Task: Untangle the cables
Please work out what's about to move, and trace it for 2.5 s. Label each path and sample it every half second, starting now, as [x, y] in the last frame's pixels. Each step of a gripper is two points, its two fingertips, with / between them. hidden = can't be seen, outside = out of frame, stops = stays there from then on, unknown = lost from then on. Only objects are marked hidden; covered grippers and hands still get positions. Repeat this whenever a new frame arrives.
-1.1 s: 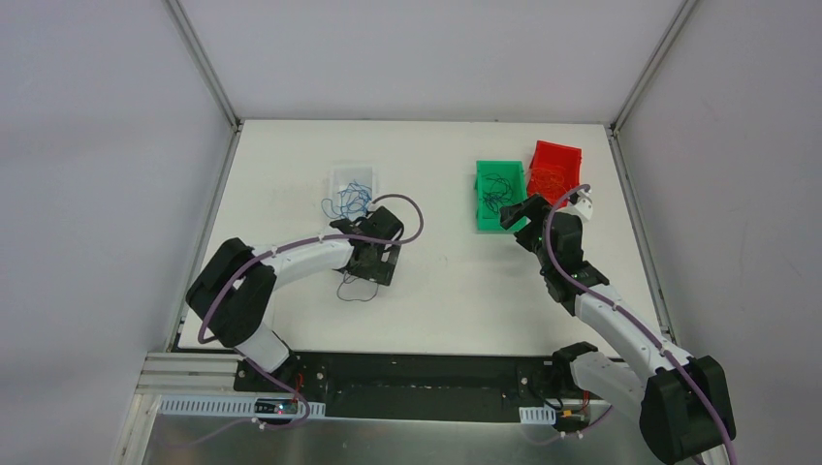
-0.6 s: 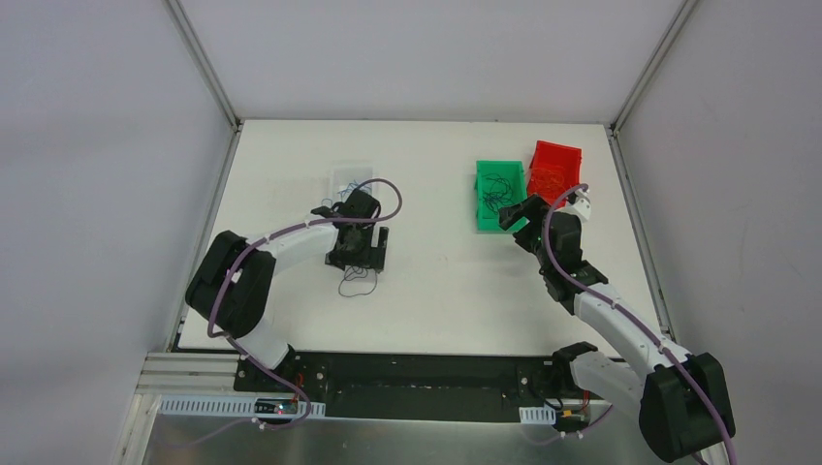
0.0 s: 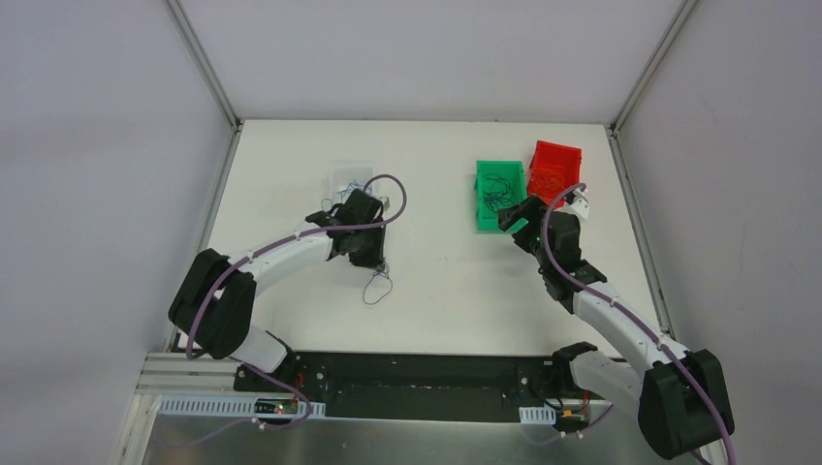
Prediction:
thin black cable: [378, 281] [452, 224] [490, 203] [481, 203] stops
green plastic bin: [500, 197] [500, 197] [494, 194] [481, 202] stops
robot's left gripper: [384, 266]/[384, 266] [456, 210]/[457, 210] [501, 181]/[501, 181] [488, 182]/[506, 182] [456, 176]/[491, 180] [348, 212]/[388, 217]
robot's right gripper: [500, 210]/[523, 228] [525, 209]/[547, 231] [551, 207]/[571, 233] [548, 210]/[568, 235] [542, 211]/[564, 235] [533, 210]/[559, 227]

